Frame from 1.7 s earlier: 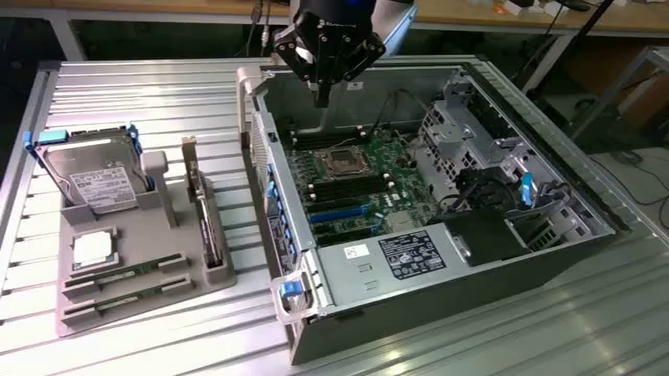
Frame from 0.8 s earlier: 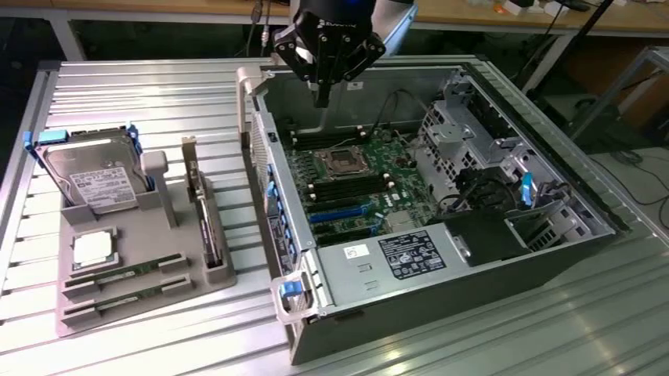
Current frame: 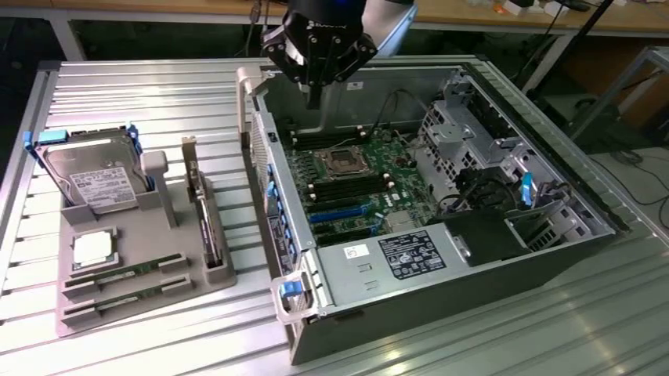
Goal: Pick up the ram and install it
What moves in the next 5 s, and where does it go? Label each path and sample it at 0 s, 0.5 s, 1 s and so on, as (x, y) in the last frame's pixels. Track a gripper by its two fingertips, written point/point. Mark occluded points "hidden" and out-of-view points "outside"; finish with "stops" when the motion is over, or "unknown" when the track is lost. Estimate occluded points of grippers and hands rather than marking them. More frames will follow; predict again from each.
gripper: (312, 104)/(311, 104) (296, 111)/(296, 111) (286, 117)/(285, 117) (279, 123)/(278, 123) (273, 129)/(272, 129) (265, 136)/(265, 136) (256, 143)/(256, 143) (245, 152)/(244, 152) (232, 158)/(231, 158) (204, 165)/(203, 165) (177, 171)/(177, 171)

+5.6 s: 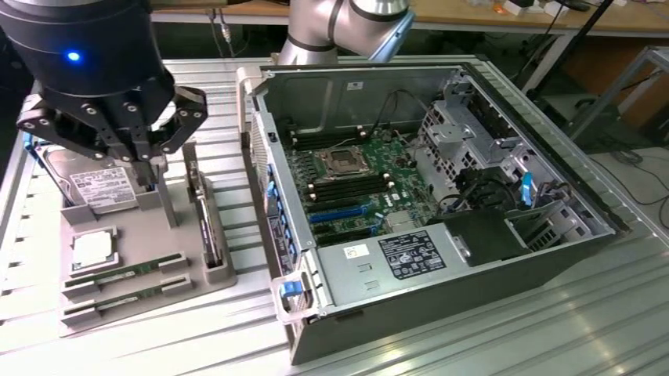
gripper: (147, 178)/(146, 178) (108, 186)/(107, 186) (72, 192)/(71, 192) (67, 193)/(67, 193) (67, 193)/(66, 193) (67, 193)/(67, 193) (69, 194)/(68, 194) (72, 193)/(71, 193) (76, 193)/(75, 193) (77, 194)/(76, 194) (79, 198)/(79, 198)

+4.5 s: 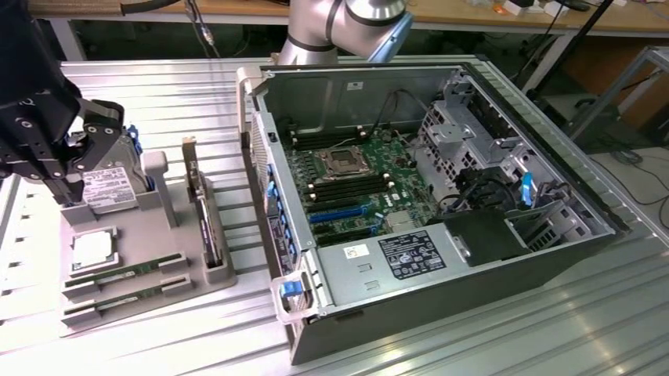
gripper: (77, 194)/(76, 194) (79, 198)/(79, 198) (81, 202)/(80, 202) (83, 204)/(81, 205) (91, 204)/(73, 206) (98, 202)/(64, 207) (97, 200)/(63, 209) (96, 199)/(62, 210) stops

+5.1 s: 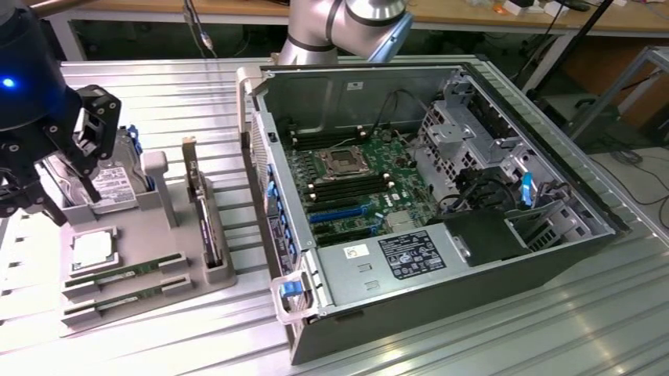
gripper: (91, 196)/(62, 215) (89, 196)/(63, 216) (87, 195)/(63, 217) (84, 195)/(64, 219) (82, 195)/(65, 220) (79, 196)/(67, 221) (77, 196)/(69, 221) (78, 197)/(69, 222) (80, 201)/(72, 225) (82, 204)/(75, 229) (82, 206)/(77, 231)

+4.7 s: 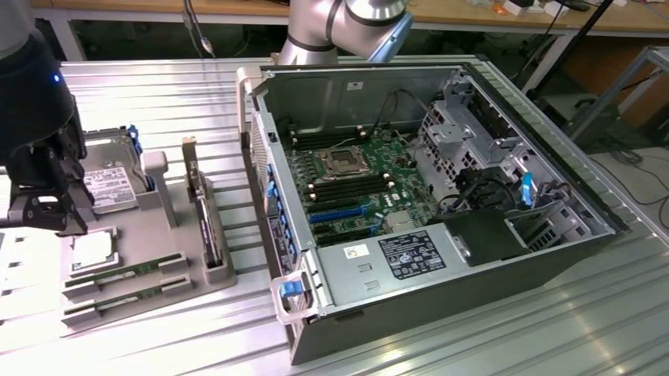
gripper: (82, 205)/(75, 230) (82, 207)/(78, 232) (87, 215)/(83, 240) (93, 229)/(89, 253) (98, 238)/(95, 262) (102, 246)/(100, 269) (107, 253)/(105, 276) (112, 260)/(110, 283) (115, 266)/(113, 288) (119, 271)/(117, 294) (120, 275)/(120, 297)

